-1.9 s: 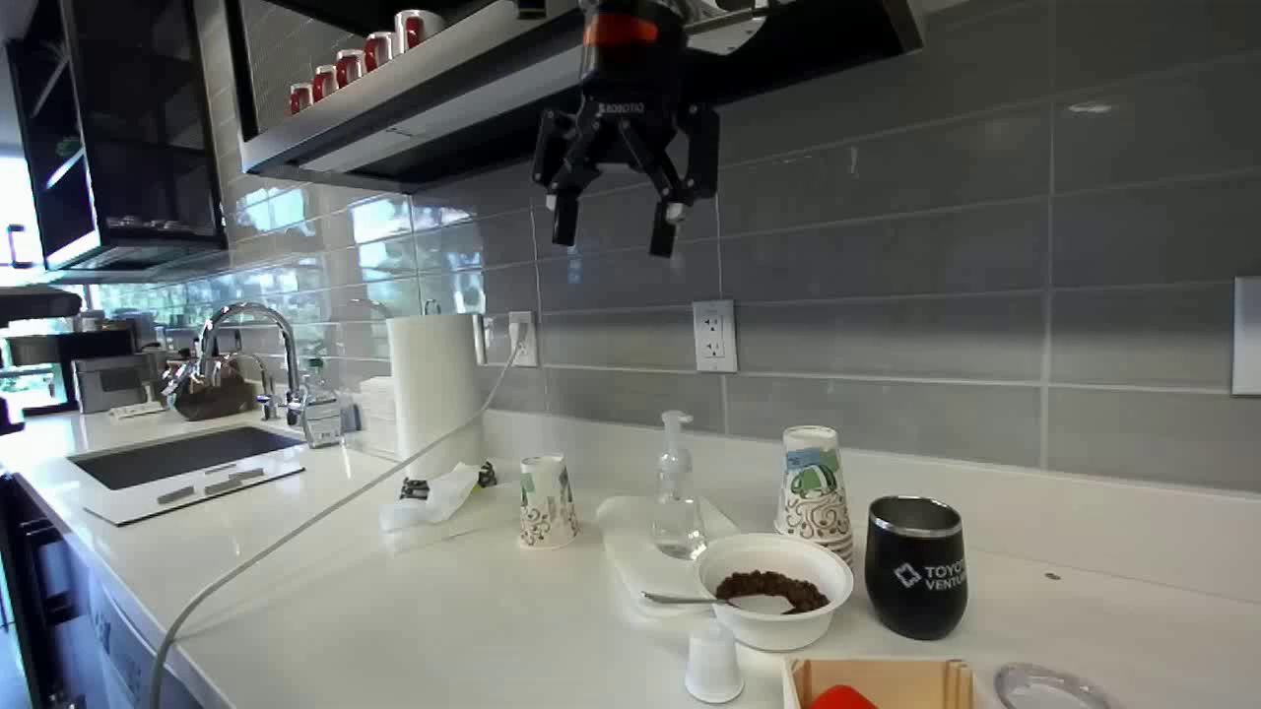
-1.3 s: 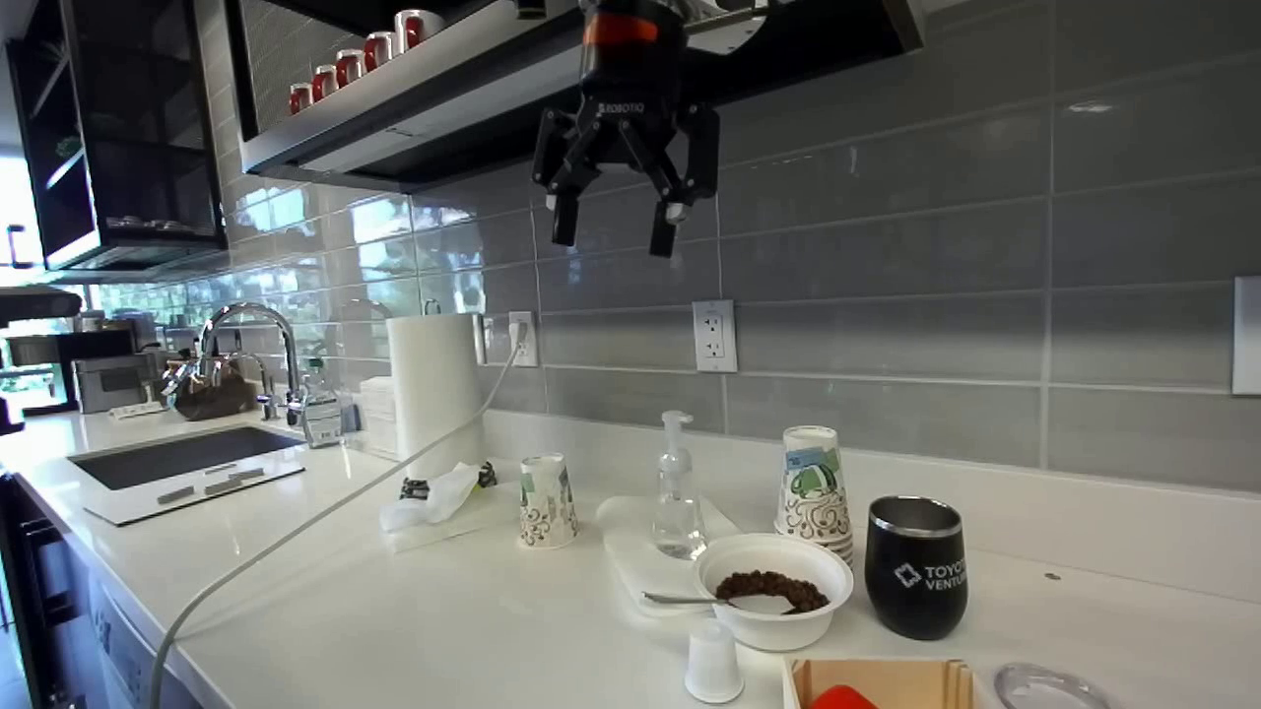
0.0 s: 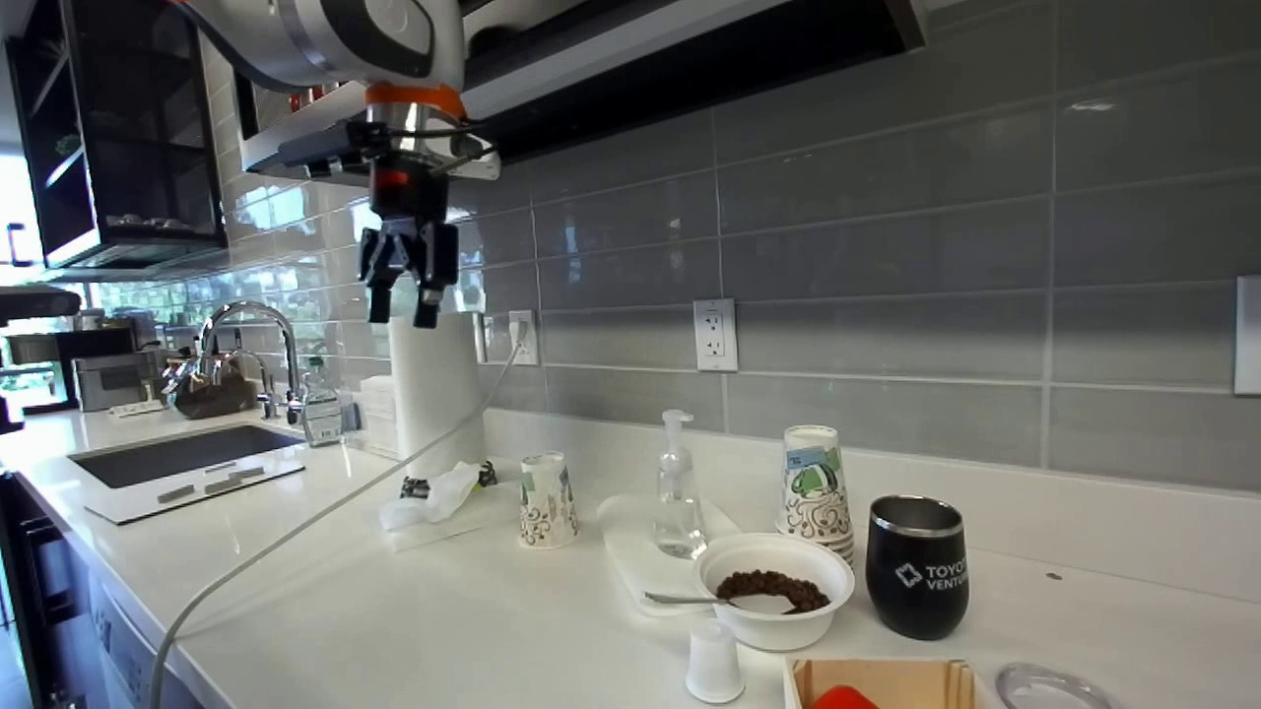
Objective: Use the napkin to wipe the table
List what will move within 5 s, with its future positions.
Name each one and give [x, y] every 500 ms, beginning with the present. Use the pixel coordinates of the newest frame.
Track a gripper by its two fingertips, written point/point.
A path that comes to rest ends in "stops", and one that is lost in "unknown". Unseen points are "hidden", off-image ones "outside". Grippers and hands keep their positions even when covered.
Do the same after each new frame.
white paper napkin: [432, 502] [432, 502] [432, 502] [432, 502] [432, 502] [430, 502] [434, 496] [438, 470] [402, 459] [362, 497] [376, 540]
gripper: [428, 328]/[384, 325] [431, 397]/[402, 387] [425, 456]/[396, 447] [444, 475]/[415, 468] [456, 496]/[429, 490] [450, 497]/[439, 495] [446, 494]/[446, 494] [458, 473]/[458, 473] [412, 452]/[412, 452] [360, 514]/[360, 513] [369, 568]/[369, 568]

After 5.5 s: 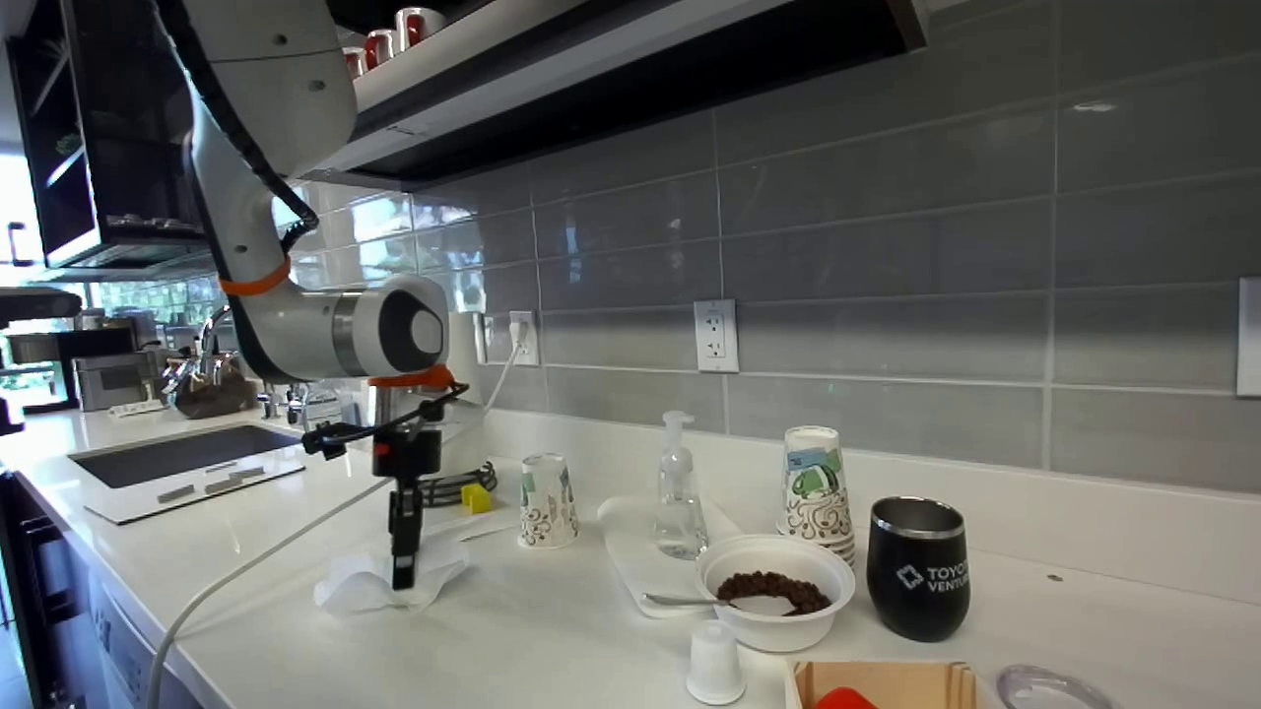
white paper napkin: [390, 581] [422, 582] [457, 595] [440, 579] [423, 564] [434, 568] [466, 586] [494, 597] [508, 581] [519, 565] [472, 561]
gripper: [404, 586]/[404, 586] [436, 599]/[436, 599] [468, 616]/[468, 616] [417, 612]/[417, 612] [407, 583]/[407, 583] [451, 571]/[451, 571] [467, 606]/[467, 606] [505, 629]/[505, 629] [548, 600]/[548, 600] [525, 573]/[525, 573] [471, 567]/[471, 567]

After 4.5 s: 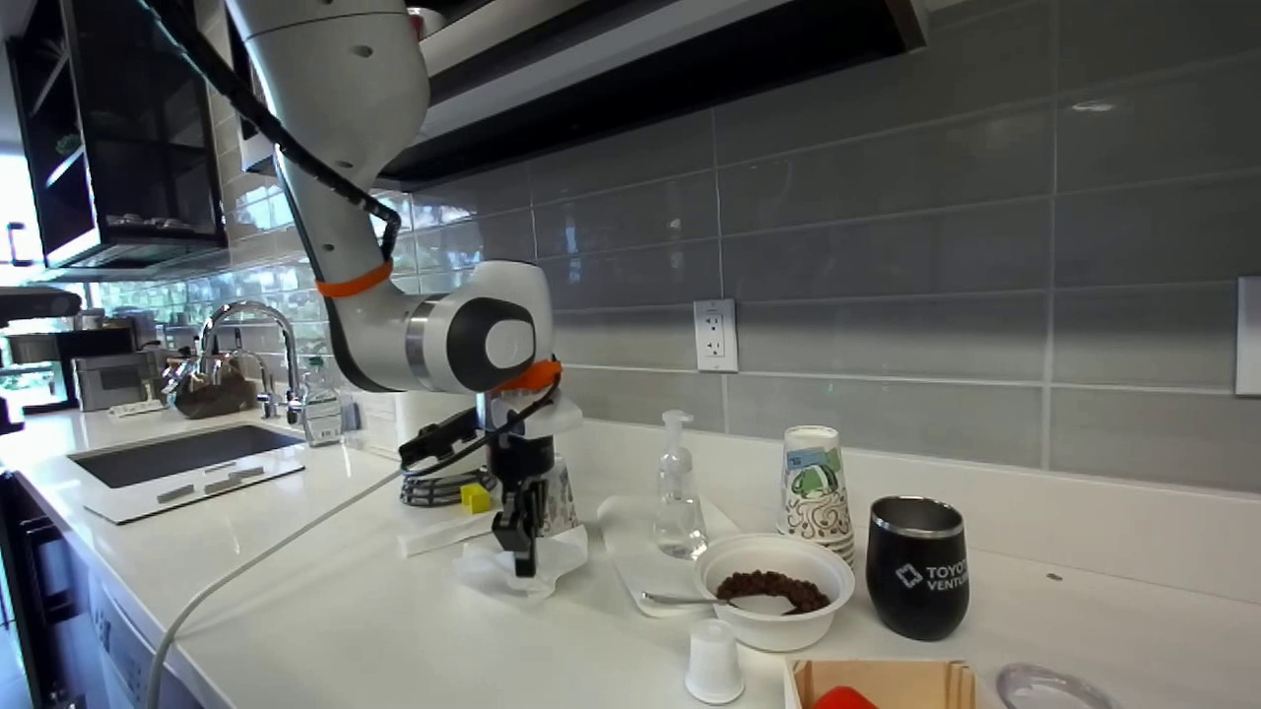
white paper napkin: [522, 565] [472, 560] [467, 571] [509, 591] [511, 595] [473, 587] [471, 604] [471, 625] [438, 626] [396, 607] [415, 610]
gripper: [527, 575]/[527, 575] [474, 566]/[475, 566] [472, 591]/[472, 591] [529, 618]/[530, 617] [521, 620]/[521, 620] [455, 591]/[455, 591] [451, 613]/[451, 613] [478, 655]/[478, 655] [442, 653]/[442, 652] [405, 624]/[405, 624] [365, 641]/[366, 641]

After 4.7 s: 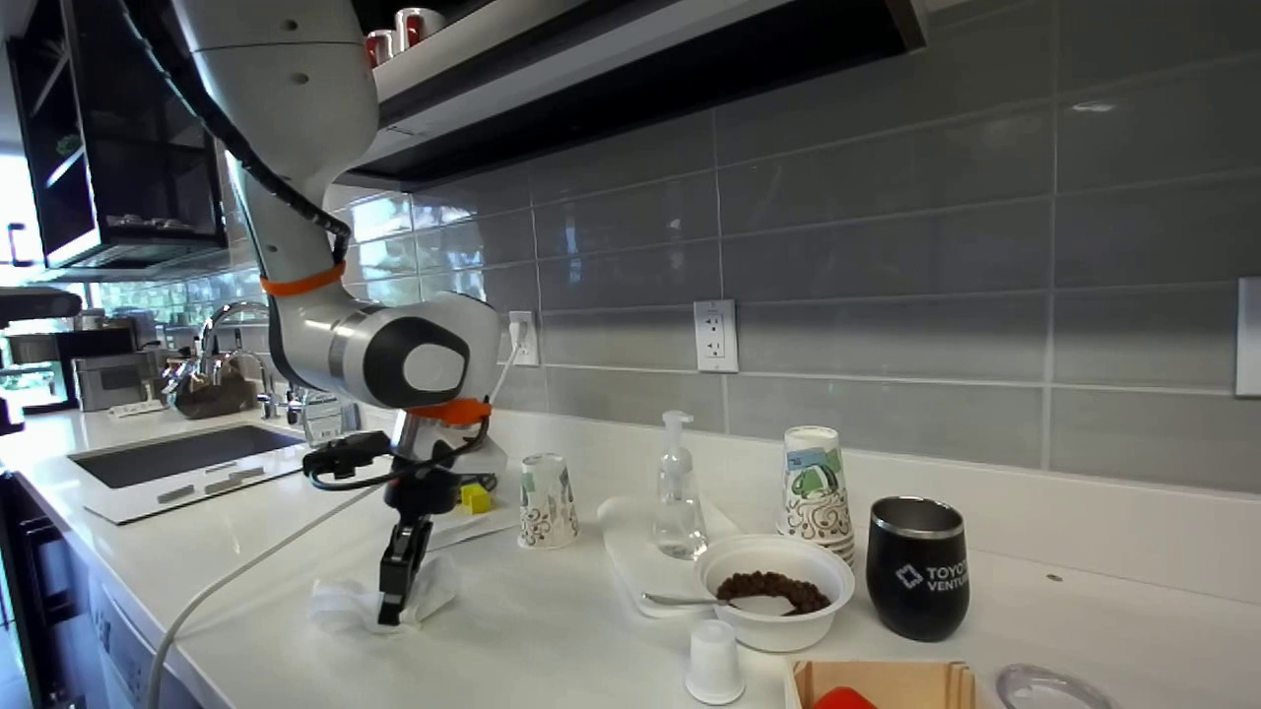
white paper napkin: [382, 601] [431, 615] [480, 629] [517, 636] [533, 630] [549, 625] [490, 674] [503, 683] [597, 647] [628, 642] [623, 653]
gripper: [391, 622]/[391, 622] [366, 657]/[366, 657] [449, 676]/[449, 676] [529, 646]/[529, 646] [565, 631]/[565, 630] [553, 647]/[554, 646] outside outside [607, 653]/[607, 652] [643, 647]/[643, 646] [622, 707]/[622, 707]

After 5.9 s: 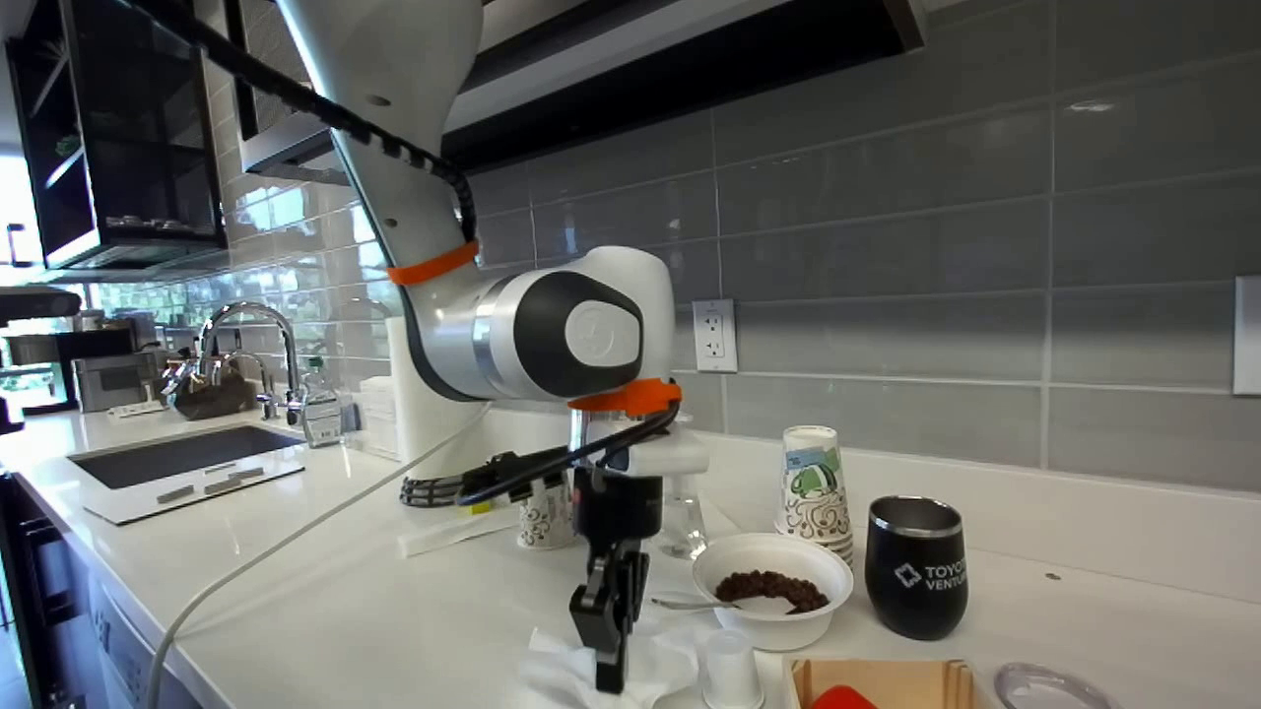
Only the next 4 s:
white paper napkin: [607, 674] [576, 524] [561, 441] [545, 404] [500, 404] [509, 410] [559, 416] [585, 429] [593, 441]
gripper: [610, 691]/[611, 690] [577, 527]/[577, 527] [578, 442]/[578, 442] [564, 405]/[564, 404] [516, 408]/[516, 408] [519, 414]/[519, 414] [573, 421]/[573, 420] [590, 435]/[591, 434] [603, 455]/[603, 454]

